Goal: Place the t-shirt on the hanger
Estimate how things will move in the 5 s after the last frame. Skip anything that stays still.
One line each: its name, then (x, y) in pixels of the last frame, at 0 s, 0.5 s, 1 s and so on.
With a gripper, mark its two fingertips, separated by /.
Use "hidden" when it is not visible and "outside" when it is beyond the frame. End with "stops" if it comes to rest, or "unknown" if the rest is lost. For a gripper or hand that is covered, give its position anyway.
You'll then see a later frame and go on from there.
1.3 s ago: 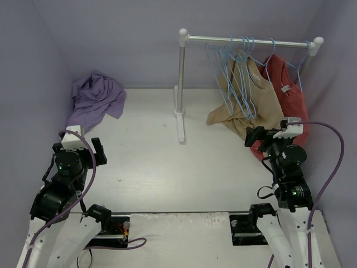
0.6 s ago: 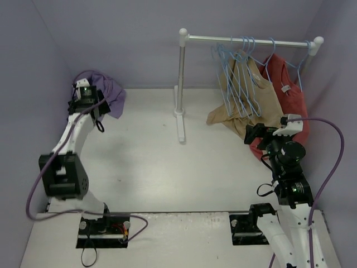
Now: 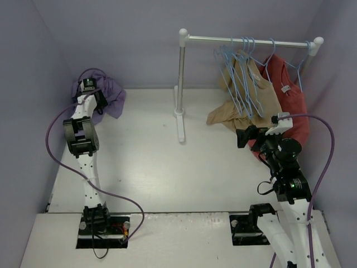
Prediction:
purple t-shirt: (95, 100) (98, 102) (101, 104) (104, 105) (107, 107) (110, 108) (113, 110) (116, 111) (119, 113) (122, 115) (125, 116)
robot's left gripper: (90, 114)/(103, 108) (119, 134)/(121, 133) (131, 152)/(147, 150) (123, 154)/(137, 150) (137, 157)/(152, 155) (143, 159)/(154, 156) (141, 157)/(143, 156) (130, 182)/(132, 181) (121, 181)/(135, 175) (134, 139)/(148, 138) (143, 150)/(149, 149)
robot's right gripper: (236, 130)/(259, 128) (234, 130)/(256, 128) (218, 130)/(238, 126) (184, 150)/(199, 142) (189, 164)/(202, 159) (188, 158)/(190, 158) (192, 149)/(193, 148) (201, 132)/(203, 131) (209, 149)/(210, 148) (198, 151)/(212, 146) (188, 155)/(201, 149)

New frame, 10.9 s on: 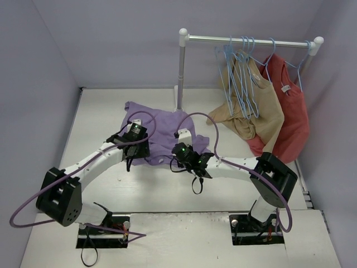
purple t-shirt: (161, 135) (161, 135) (161, 136) (161, 137) (161, 138) (162, 138) (162, 139) (162, 140) stops
robot's left gripper: (135, 155)/(145, 154) (137, 157)/(148, 156) (135, 156)/(146, 156) (136, 159)/(146, 160) (135, 159)/(146, 160) (136, 163)/(146, 166) (132, 162)/(142, 164) (135, 155)/(137, 155) (136, 128)/(138, 129) (133, 137)/(135, 137) (142, 135)/(144, 136)
robot's right gripper: (180, 157)/(181, 157) (181, 159)/(182, 159) (181, 161)/(183, 161) (182, 161)/(184, 161) (183, 161)/(184, 161) (183, 162)/(185, 162) (183, 162)/(185, 162) (185, 157)/(186, 156) (184, 134)/(186, 133) (193, 149)/(195, 148) (178, 125)/(190, 122)

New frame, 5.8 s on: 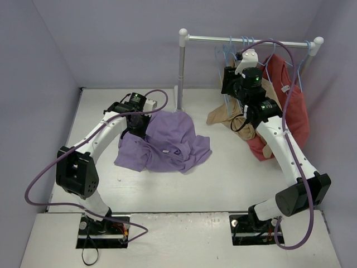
blue wire hanger: (228, 78) (227, 77) (230, 73) (238, 65) (228, 88) (208, 117) (189, 141) (187, 143) (186, 138) (184, 138) (179, 133)
robot's left gripper: (142, 137)/(144, 137) (142, 137)/(144, 138) (142, 137)/(144, 138) (142, 138)/(144, 138) (142, 138)/(144, 139) (141, 130)/(142, 131) (140, 120)/(141, 121) (138, 122)/(139, 123) (139, 122)/(140, 123) (142, 124)/(144, 125) (147, 120)/(148, 121)
robot's right gripper: (224, 81)/(238, 80) (224, 93)/(233, 93) (228, 93)/(229, 93) (236, 86)/(238, 86) (233, 107)/(235, 107) (221, 138)/(223, 137) (205, 159)/(206, 157) (204, 158)/(205, 157) (204, 154)/(205, 153) (202, 154)/(203, 153) (196, 150)/(197, 149)

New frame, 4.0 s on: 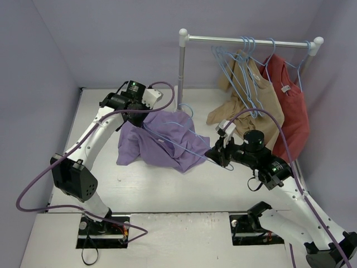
purple t-shirt: (161, 141) (161, 141) (162, 140) (164, 134) (160, 128) (155, 123) (152, 117) (154, 123) (154, 132) (150, 141) (146, 147)
blue wire hanger: (186, 138) (184, 138) (179, 133) (174, 125) (171, 116) (168, 106) (167, 97) (164, 106) (159, 117) (152, 129) (148, 132)
robot's left gripper: (139, 122)/(140, 123) (142, 124)/(144, 125) (147, 120)/(148, 121) (154, 106)/(156, 107) (151, 95)/(153, 95) (160, 86)/(162, 86) (179, 91)/(183, 92) (134, 77)/(152, 89) (148, 95)/(156, 110) (153, 120)/(154, 123) (147, 126)/(148, 128)
robot's right gripper: (204, 154)/(205, 153) (202, 154)/(203, 153) (196, 150)/(197, 149) (191, 142)/(192, 140) (191, 129)/(192, 128) (191, 121)/(192, 119) (189, 111)/(191, 110) (188, 119)/(189, 118) (180, 132)/(181, 130) (178, 138)/(178, 136) (180, 134)/(190, 123)

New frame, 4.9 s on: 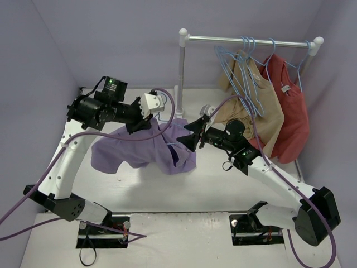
blue wire hanger: (147, 132) (150, 131) (153, 131) (155, 133) (153, 132) (153, 132) (153, 133) (154, 134) (154, 133) (154, 133) (152, 138)
robot's left gripper: (150, 126)/(151, 128) (144, 124)/(145, 126) (147, 124)/(148, 125) (149, 125)/(150, 127) (147, 125)/(148, 126) (148, 125)/(149, 126) (148, 125)/(149, 126) (149, 126)/(150, 127) (148, 125)/(149, 126) (146, 124)/(147, 125) (145, 136)/(146, 137)
robot's right gripper: (177, 138)/(184, 127) (183, 139)/(195, 135) (163, 152)/(177, 150) (159, 149)/(173, 148) (161, 145)/(175, 144) (160, 145)/(172, 144) (158, 144)/(171, 142) (157, 144)/(169, 142) (162, 152)/(173, 150) (180, 151)/(184, 151) (195, 135)/(197, 134)

